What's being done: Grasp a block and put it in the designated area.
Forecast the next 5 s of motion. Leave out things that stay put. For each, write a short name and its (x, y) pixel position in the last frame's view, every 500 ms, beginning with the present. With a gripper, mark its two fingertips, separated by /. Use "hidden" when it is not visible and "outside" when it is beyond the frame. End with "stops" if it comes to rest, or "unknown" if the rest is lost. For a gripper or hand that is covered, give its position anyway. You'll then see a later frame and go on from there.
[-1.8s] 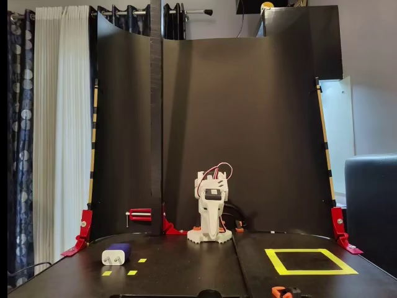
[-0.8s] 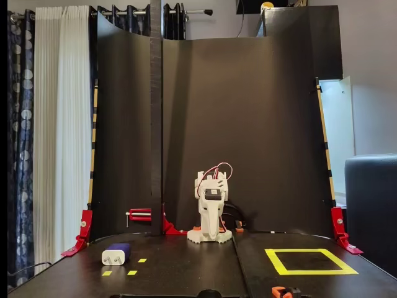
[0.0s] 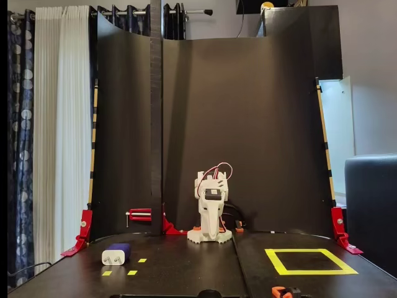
gripper: (215, 241)/(215, 241) (215, 241)/(215, 241) (207, 240)/(207, 240) (193, 218)/(193, 218) (183, 219)/(183, 219) (157, 218)/(157, 218) (128, 227)/(128, 227) (114, 237)/(114, 237) (109, 235)/(139, 241) (105, 246)/(136, 252) (105, 255)/(137, 259)

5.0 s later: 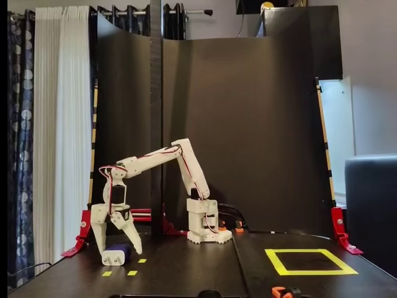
blue and white charger: (116, 254) (115, 254) (118, 251) (125, 237) (144, 234) (180, 241) (230, 242) (264, 242) (284, 243) (299, 246) (300, 253)
gripper: (105, 255)/(137, 259) (105, 257)/(126, 260) (107, 257)/(126, 260) (116, 238)/(135, 240) (133, 235)/(154, 237) (170, 250)/(194, 252) (224, 250)/(248, 251) (265, 245)/(288, 244) (284, 244)/(305, 244) (288, 250)/(309, 250) (287, 261)/(308, 262)

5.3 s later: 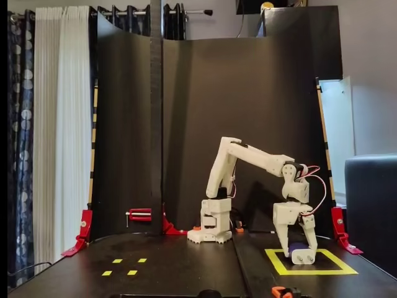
gripper: (286, 263)/(309, 264) (285, 260)/(322, 262) (284, 247)/(322, 248) (286, 229)/(324, 226) (282, 228)/(301, 226) (267, 214)/(267, 214) (235, 189)/(236, 189) (222, 186)/(222, 186) (219, 205)/(219, 205) (218, 229)/(218, 229) (217, 237)/(217, 237)

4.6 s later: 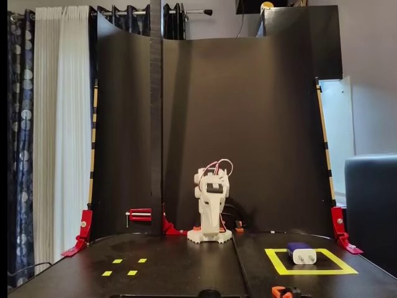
gripper: (218, 233)/(218, 233) (217, 238)/(217, 238) (216, 241)/(216, 241) stops

